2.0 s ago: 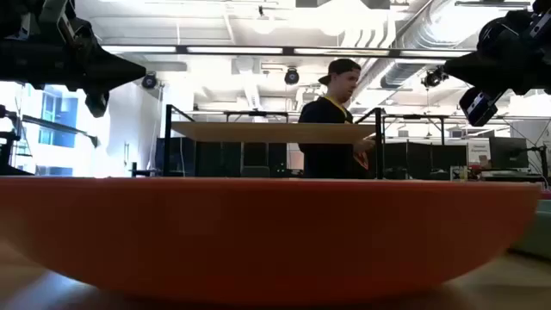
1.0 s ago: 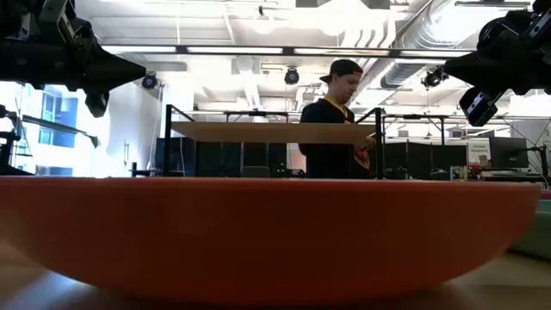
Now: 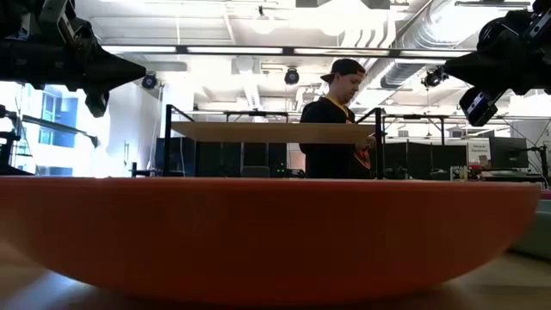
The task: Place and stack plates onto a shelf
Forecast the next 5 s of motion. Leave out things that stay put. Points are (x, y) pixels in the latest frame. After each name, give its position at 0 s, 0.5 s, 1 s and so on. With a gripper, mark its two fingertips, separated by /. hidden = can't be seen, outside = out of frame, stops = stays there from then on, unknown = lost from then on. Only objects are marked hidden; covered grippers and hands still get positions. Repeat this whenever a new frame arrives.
robot's right gripper: (446, 69)/(446, 69) (446, 69)/(446, 69) (446, 69)/(446, 69) (435, 26)/(435, 26) (416, 7)/(414, 17) (353, 84)/(371, 102) (369, 166)/(396, 171) (364, 182)/(389, 187) (360, 185)/(384, 189) (359, 201)/(380, 203) (366, 202)/(367, 202)

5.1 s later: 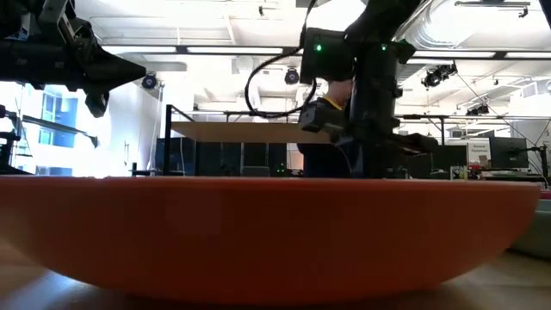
dark green plate: hidden (294, 86) (301, 96) (313, 111) (311, 115) (311, 115) (311, 115) (311, 115) (320, 115) stops
robot's right gripper: (364, 196)/(364, 197) (347, 107)/(347, 107) (343, 100)/(343, 100) (358, 111)/(358, 111) (353, 119)/(355, 119) (357, 103)/(367, 109) (323, 74)/(324, 75) (294, 115)/(294, 115) (309, 128)/(309, 128) (305, 127)/(305, 127) (295, 80)/(295, 80)

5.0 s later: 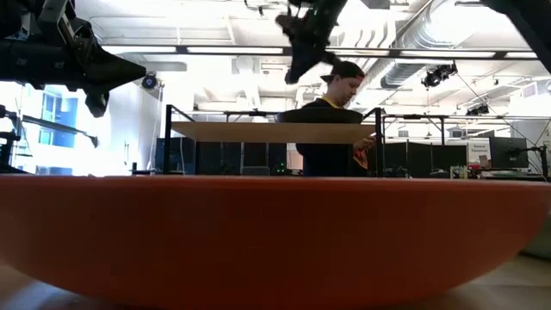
coral red plate: hidden hidden hidden hidden hidden hidden hidden (17, 171) hidden (201, 28) (211, 56)
robot's left gripper: (147, 73)/(147, 73) (147, 68)/(147, 68) (147, 69)/(147, 69) outside outside outside outside outside outside (142, 27)/(142, 27) (197, 86)/(197, 86)
robot's right gripper: (295, 80)/(295, 80) (309, 14)/(309, 14) (312, 3)/(312, 3) outside (314, 16)/(314, 16) (316, 30)/(316, 30) (316, 29)/(316, 29) (316, 27)/(316, 27) (317, 2)/(317, 2) outside outside

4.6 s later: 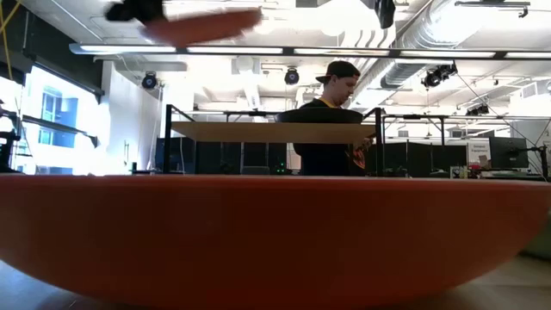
coral red plate: (201, 28) (213, 63) (224, 99) (230, 113) stops
robot's left gripper: (165, 41)/(165, 41) (201, 94)/(201, 94) (200, 106)/(200, 106) (204, 107)/(205, 106) (210, 93)/(214, 92) outside outside (176, 16)/(175, 5) (179, 10)/outside stops
robot's right gripper: outside outside outside outside outside outside outside (364, 20)/(368, 38) (549, 125)/outside outside outside

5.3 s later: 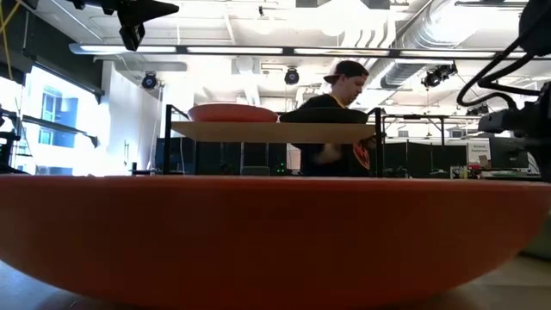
magenta plate: hidden (456, 153) (368, 46) (330, 94) (332, 107) (324, 110) stops
robot's left gripper: (179, 8)/outside outside outside outside outside outside outside outside outside outside (142, 21)/(137, 8)
robot's right gripper: outside (517, 144)/(517, 144) (411, 45)/(411, 45) (356, 94)/(356, 94) (367, 107)/(367, 107) (356, 116)/(356, 116) (352, 110)/(358, 113) (367, 68)/(377, 77) (364, 7)/(364, 13) outside outside

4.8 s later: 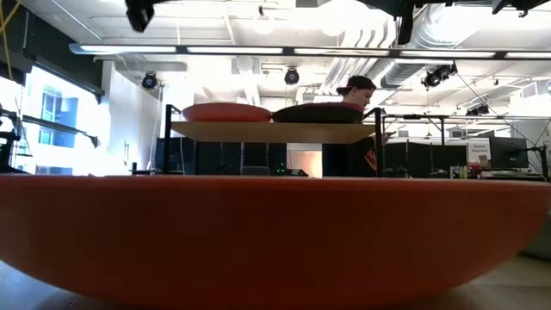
peach plate: hidden hidden (108, 167) hidden hidden (86, 133) (125, 55) (198, 31) (233, 76) (231, 102) (229, 109)
robot's left gripper: outside (64, 112)/(63, 107) (10, 197)/(22, 192) (21, 189)/(35, 183) (23, 200)/(37, 195) (32, 197)/(32, 197) (77, 59)/(77, 59) (167, 37)/(167, 37) (203, 83)/(203, 83) (199, 108)/(199, 108) (197, 108)/(199, 108)
robot's right gripper: outside outside/(356, 4) outside/(356, 9) outside/(356, 9) outside/(356, 11) outside/(356, 11) outside/(356, 12) (355, 0)/(356, 13) (355, 4)/(356, 17) (355, 7)/(356, 20) (355, 9)/(356, 21)

